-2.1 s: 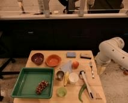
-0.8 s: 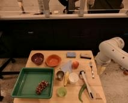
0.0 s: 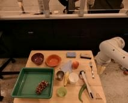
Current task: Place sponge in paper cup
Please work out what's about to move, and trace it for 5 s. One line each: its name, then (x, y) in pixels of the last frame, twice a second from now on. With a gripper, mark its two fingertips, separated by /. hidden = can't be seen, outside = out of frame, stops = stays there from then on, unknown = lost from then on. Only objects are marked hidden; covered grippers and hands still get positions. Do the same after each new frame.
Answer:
robot's right gripper: (98, 74)/(94, 59) (95, 70)/(91, 57) (91, 69)/(87, 56) (87, 67)/(84, 55) (84, 65)/(81, 54) (80, 61)/(77, 50) (78, 59)/(75, 49) (78, 60)/(75, 49) (80, 60)/(78, 49) stops

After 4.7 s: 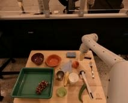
robot's right gripper: (80, 60)/(79, 50) (79, 60)/(78, 50) (76, 60)/(75, 50) (77, 60)/(75, 51) (76, 60)/(74, 51) (75, 61)/(74, 51) (74, 61)/(72, 52) (74, 59)/(73, 55) (75, 56)/(75, 56) (76, 55)/(76, 55) (75, 55)/(75, 55)

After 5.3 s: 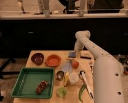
blue sponge: (73, 55) (73, 55) (72, 56) (73, 56) (74, 58) (75, 60) (76, 62) (75, 63) (75, 65) (74, 68) (74, 71)
robot's right gripper: (75, 55)/(75, 55) (75, 56)/(75, 55) (75, 56)/(74, 55) (75, 56)/(75, 56) (77, 58)/(76, 57) (78, 61)/(78, 60) (78, 62)/(78, 62) (78, 62)/(78, 62) (77, 65)/(77, 64) (77, 67)/(76, 67) (77, 71)/(77, 70)

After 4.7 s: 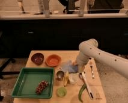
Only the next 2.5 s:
blue sponge: (74, 69) (73, 73) (73, 75) (72, 76) stops
robot's right gripper: (77, 69)/(76, 68) (77, 72)/(76, 71) (75, 74)/(74, 74) (75, 76)/(74, 75) (76, 79)/(72, 72) (79, 82)/(71, 69)

